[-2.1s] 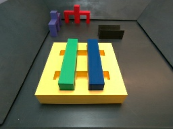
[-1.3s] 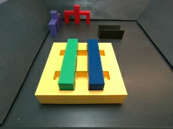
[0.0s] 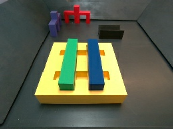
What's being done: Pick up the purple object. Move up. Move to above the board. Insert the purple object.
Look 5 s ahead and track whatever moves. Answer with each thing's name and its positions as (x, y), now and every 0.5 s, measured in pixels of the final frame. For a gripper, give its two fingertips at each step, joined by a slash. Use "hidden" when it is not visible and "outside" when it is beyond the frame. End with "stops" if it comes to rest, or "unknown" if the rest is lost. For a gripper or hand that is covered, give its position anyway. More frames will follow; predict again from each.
purple three-legged block: (55, 23) (55, 23) (55, 23) (55, 23) (55, 23) (55, 23) (55, 23) (55, 22) (55, 21) (56, 16) (55, 3)
robot gripper: outside outside (58, 14)/(55, 8) (56, 16)/(56, 9) (54, 18)/(56, 12) (53, 20)/(55, 14) (54, 19)/(55, 15) (54, 18)/(55, 15) (54, 17)/(55, 14) (55, 15)/(57, 12) outside

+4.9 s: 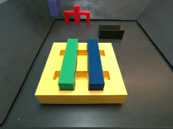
purple three-legged block: (55, 3) hidden hidden (85, 0) (87, 0) (86, 0) (82, 1) (75, 18) (70, 30) (73, 38) (78, 44)
robot gripper: outside outside outside outside outside outside outside (84, 9)/(62, 11) (79, 20)/(58, 23) (82, 29)/(61, 33) (87, 37)/(67, 40)

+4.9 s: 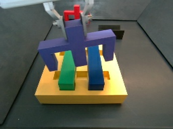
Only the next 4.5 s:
purple three-legged block: (78, 44) (82, 46) (85, 48) (87, 52) (86, 51) (83, 52) (82, 56) (83, 61) (83, 63) (82, 64)
robot gripper: (86, 36)/(66, 40) (91, 40)/(71, 42) (94, 43)/(75, 45) (96, 46)/(78, 48) (96, 46)/(78, 47) (93, 47)/(75, 48) (92, 51)/(74, 52) (92, 57)/(75, 58) (91, 58)/(74, 59) (91, 60)/(74, 60)

